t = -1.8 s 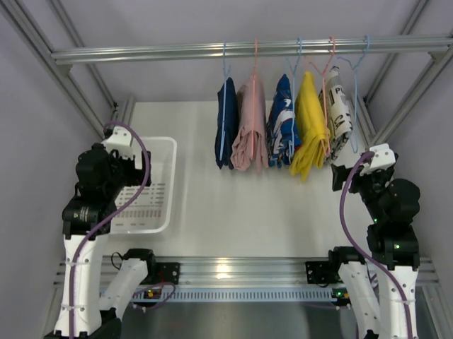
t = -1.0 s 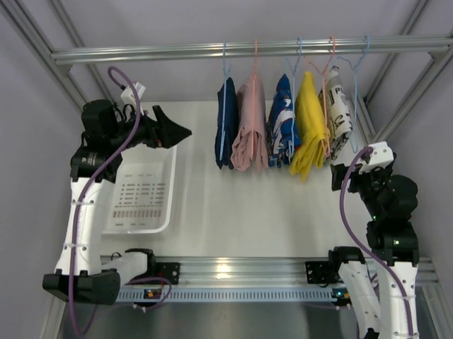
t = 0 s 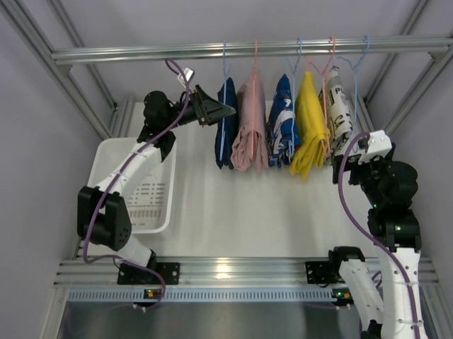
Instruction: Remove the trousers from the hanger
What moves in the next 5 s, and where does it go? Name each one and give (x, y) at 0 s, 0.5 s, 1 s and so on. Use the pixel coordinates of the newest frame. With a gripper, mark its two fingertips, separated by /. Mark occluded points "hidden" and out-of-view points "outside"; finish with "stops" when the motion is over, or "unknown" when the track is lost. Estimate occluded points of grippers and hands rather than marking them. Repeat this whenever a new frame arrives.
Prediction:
navy trousers: (226, 126) (226, 126) (226, 126) (225, 115) (222, 115) (209, 134) (209, 143) (212, 144) (215, 147) (211, 155) (222, 165)
light blue wire hanger: (224, 102) (224, 102) (224, 103) (223, 95) (216, 101) (207, 123) (205, 133) (207, 135) (209, 135) (209, 136) (214, 137)
robot's left gripper: (233, 113)/(235, 109) (236, 111)/(236, 107) (236, 110)/(236, 110) (236, 105)/(236, 105) (232, 107)/(232, 107) (220, 141)/(220, 141) (219, 145)/(219, 145) (221, 149)/(221, 149) (223, 152)/(223, 152) (219, 145)/(222, 150) (173, 133)/(192, 154)
robot's right gripper: (333, 159)/(365, 151) (334, 160)/(367, 151) (334, 161)/(366, 152) (333, 161)/(365, 153) (329, 162)/(359, 153) (315, 142)/(336, 132) (253, 132)/(263, 125) (208, 127)/(215, 122) (194, 122)/(198, 120) (197, 121)/(197, 121) (202, 122)/(202, 122)

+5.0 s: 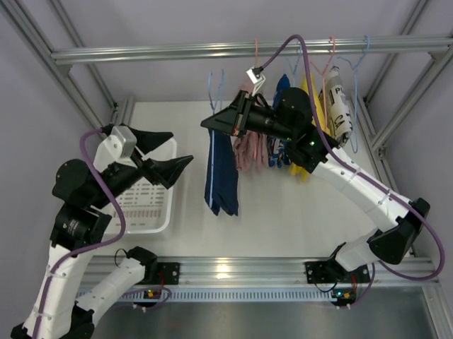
navy trousers: (222, 165) (223, 162) (223, 159) (221, 158) (220, 156) (219, 154) (219, 155) (217, 154) (216, 154) (214, 157) (205, 149)
light blue wire hanger: (214, 137) (216, 127) (218, 120) (217, 118) (216, 117) (215, 116) (214, 117) (213, 116) (212, 116) (214, 121) (220, 126)
robot's left gripper: (173, 133)/(192, 154) (181, 176)/(197, 196) (191, 178)/(206, 200) (194, 178)/(208, 200) (193, 173)/(209, 194) (191, 167)/(208, 188) (192, 162)/(210, 181) (191, 163)/(208, 185) (190, 159)/(206, 175) (201, 158)/(202, 158) (190, 129)/(190, 129)
robot's right gripper: (202, 122)/(202, 122) (207, 105)/(208, 105) (208, 102)/(208, 102) (207, 99)/(207, 99) (206, 99)/(206, 99) (205, 98)/(206, 99) (202, 100)/(202, 100) (201, 99)/(201, 100) (201, 99)/(201, 100) (201, 100)/(201, 100) (213, 124)/(213, 124)

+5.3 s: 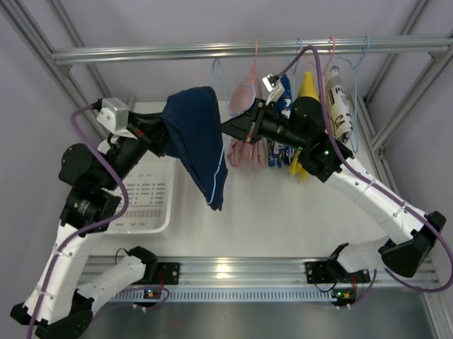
navy trousers: (197, 138) (156, 115) (116, 156) (112, 178) (133, 185) (144, 189) stops
light blue wire hanger: (225, 127) (224, 133) (226, 132) (226, 132) (225, 133) (225, 133) (223, 134) (213, 140) (206, 139) (206, 137) (204, 134)
robot's left gripper: (178, 111)/(179, 111) (128, 70)/(129, 70) (107, 122)/(108, 122) (100, 147)/(100, 147) (132, 159)/(133, 159) (128, 172)/(138, 169) (132, 143)/(155, 146) (163, 153)/(179, 164) (189, 156)/(204, 168) (203, 153)/(207, 156) (202, 151)/(202, 151)
robot's right gripper: (219, 126)/(219, 126) (220, 134)/(221, 134) (222, 133)/(222, 133) (221, 134)/(222, 134) (221, 134)/(221, 134) (221, 134)/(221, 134) (221, 134)/(221, 133) (208, 137)/(209, 137) (199, 135)/(200, 135) (199, 134)/(199, 134) (192, 132)/(208, 133)

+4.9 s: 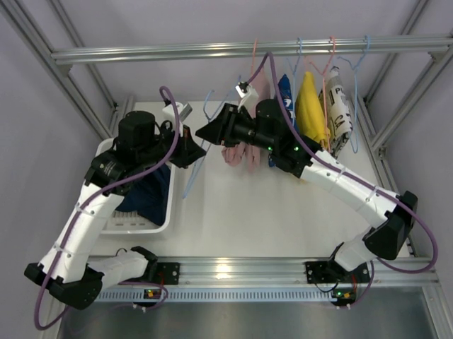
light blue wire hanger: (208, 135) (194, 130) (204, 111) (211, 96) (214, 93) (214, 97) stops
pink trousers: (248, 120) (248, 122) (248, 122) (248, 122) (248, 122) (248, 122) (248, 122) (248, 122) (248, 122) (247, 114) (245, 106)
pink wire hanger: (250, 99) (251, 100) (251, 100) (251, 100) (251, 100) (251, 100) (251, 100) (251, 100) (251, 100) (250, 96) (255, 90)
robot's left gripper: (204, 152)/(204, 152) (191, 152)/(191, 152) (204, 125)/(204, 125) (214, 103)/(214, 103) (215, 99)/(219, 99) (193, 105)/(216, 105) (138, 114)/(170, 120) (137, 129)/(168, 134) (143, 129)/(172, 133) (144, 130)/(174, 134) (149, 127)/(178, 135)
robot's right gripper: (196, 133)/(202, 133) (203, 128)/(220, 124) (231, 129)/(249, 114) (263, 111)/(283, 105) (268, 118)/(286, 114) (263, 119)/(282, 115) (251, 122)/(268, 120) (235, 118)/(247, 120) (236, 110)/(239, 112) (240, 108)/(240, 108) (244, 102)/(244, 102)

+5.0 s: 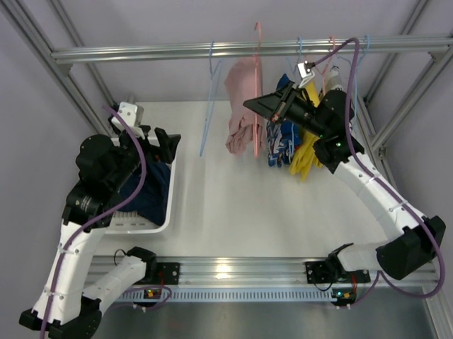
pink trousers: (245, 106) (260, 113) (262, 117) (260, 119) (260, 120) (260, 120) (260, 118) (260, 115) (261, 114) (258, 117) (243, 95)
pink wire hanger: (256, 90) (270, 100) (275, 110) (273, 112) (273, 113) (274, 113) (275, 108) (275, 107) (275, 107) (272, 116) (268, 125)
robot's left gripper: (150, 127)/(179, 135) (179, 130)/(200, 150) (215, 141)/(232, 169) (240, 144)/(260, 170) (240, 134)/(263, 155) (240, 131)/(262, 152) (247, 134)/(268, 155) (240, 125)/(257, 138) (255, 124)/(255, 124) (251, 96)/(251, 96) (229, 56)/(230, 56)
robot's right gripper: (245, 102)/(245, 102) (258, 113)/(258, 113) (262, 122)/(262, 122) (260, 124)/(260, 124) (260, 126)/(260, 126) (261, 124)/(261, 124) (261, 120)/(261, 120) (261, 119)/(261, 119) (261, 119)/(261, 119) (258, 132)/(258, 132) (257, 139)/(257, 139)

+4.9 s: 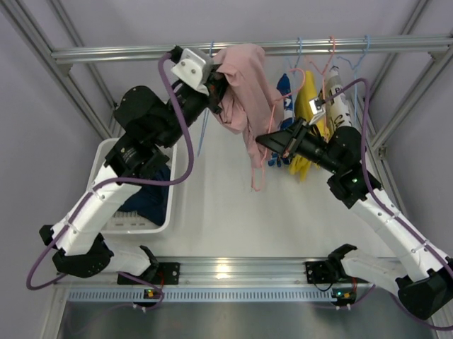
light blue wire hanger: (210, 97) (210, 97) (214, 97) (216, 97) (219, 97) (210, 97) (218, 97) (216, 97) stops
pink trousers: (248, 99) (210, 72) (124, 57) (44, 133) (55, 128) (60, 114) (65, 138) (95, 172) (123, 178) (130, 182) (130, 191)
pink wire hanger: (269, 125) (265, 125) (261, 125) (260, 126) (256, 126) stops
robot's left gripper: (233, 63)/(234, 63) (202, 13)/(202, 13) outside outside outside outside (19, 111)/(20, 111) (74, 149)/(74, 149) (112, 170)/(113, 170) (127, 193)/(128, 194) (133, 212)/(134, 212)
robot's right gripper: (257, 138)/(257, 138) (257, 143)/(257, 143) (255, 147)/(255, 146) (255, 148)/(255, 148) (251, 147)/(252, 147) stops

